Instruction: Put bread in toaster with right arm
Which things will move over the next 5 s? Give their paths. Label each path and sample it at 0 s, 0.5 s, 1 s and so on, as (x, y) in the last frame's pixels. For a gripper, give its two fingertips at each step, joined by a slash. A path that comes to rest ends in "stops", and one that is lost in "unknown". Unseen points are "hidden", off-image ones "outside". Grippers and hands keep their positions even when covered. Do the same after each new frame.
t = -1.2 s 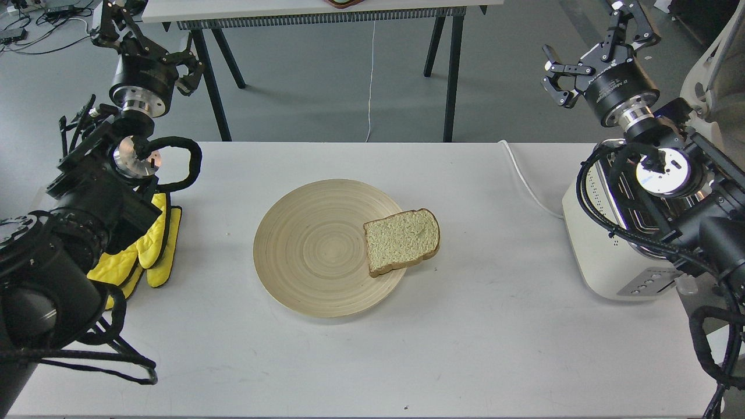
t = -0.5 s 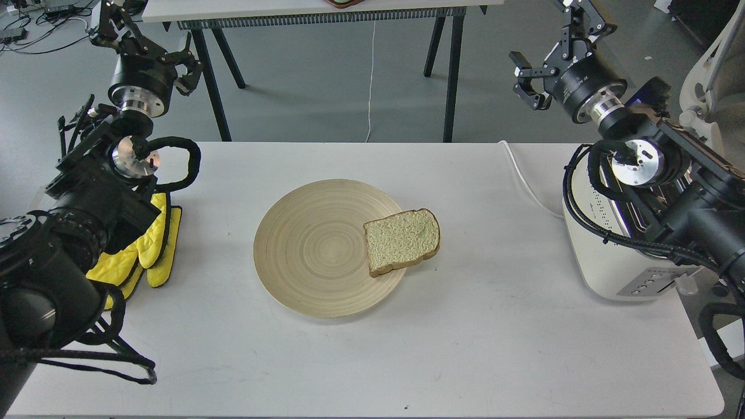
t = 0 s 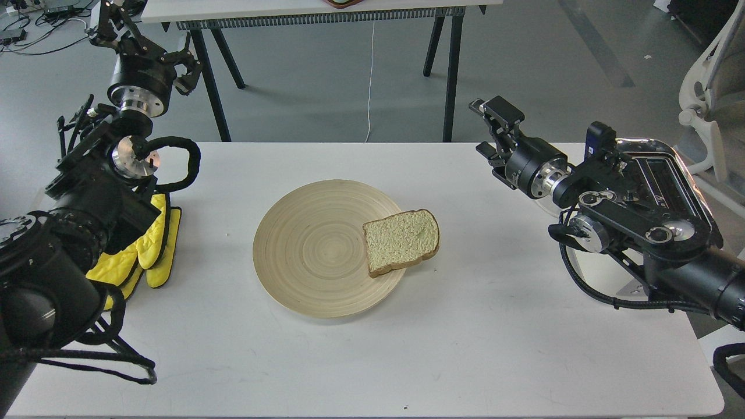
slice of bread: (402, 241) (402, 241) (402, 241) (403, 236) (457, 204) (591, 144) (695, 161) (674, 172) (655, 183) (638, 192) (638, 192)
robot's right gripper: (474, 105)/(479, 143) (452, 186)/(470, 207) (427, 215)/(438, 228) (425, 235)/(426, 236) (460, 181)/(460, 181) (632, 122)/(632, 122) (722, 140)/(722, 141) (711, 154)/(711, 154) (660, 154)/(701, 159) outside/(673, 31) outside

